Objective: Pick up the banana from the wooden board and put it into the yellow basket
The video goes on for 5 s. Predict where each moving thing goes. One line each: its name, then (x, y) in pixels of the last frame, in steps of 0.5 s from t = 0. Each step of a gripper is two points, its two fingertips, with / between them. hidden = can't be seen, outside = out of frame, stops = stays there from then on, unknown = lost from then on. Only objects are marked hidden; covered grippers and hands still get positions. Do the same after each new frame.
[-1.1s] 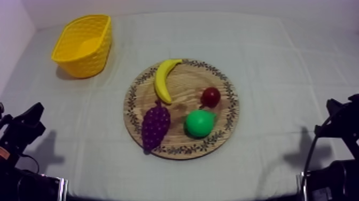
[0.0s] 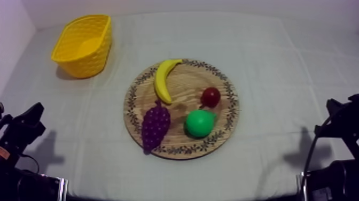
yellow banana: (163, 80) (163, 80) (163, 80) (163, 80) (163, 80) (163, 80) (163, 80) (163, 80) (163, 80) (160, 78) (153, 70)
robot's left gripper: (42, 106)/(42, 106) (42, 105)/(42, 105) (44, 79)/(44, 79) (78, 42)/(78, 42) (125, 42)/(125, 42) (143, 50)/(143, 50) (146, 64)/(151, 65) (143, 66)/(166, 68) (151, 75)/(172, 76) (156, 79)/(173, 81) (147, 67)/(160, 69)

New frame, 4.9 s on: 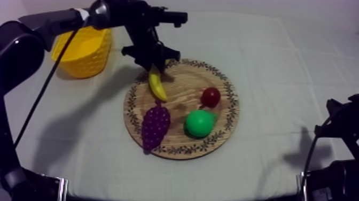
yellow banana: (157, 76) (136, 45) (91, 18) (87, 34) (84, 49) stops
robot's left gripper: (151, 71)/(164, 73) (129, 40)/(143, 41) (84, 16)/(97, 15) (73, 32)/(85, 31) (75, 41)/(90, 40) (75, 37)/(80, 36) (65, 45)/(65, 45) (48, 88)/(48, 88) (42, 111)/(43, 111) (38, 107)/(38, 106) (41, 106)/(41, 106)

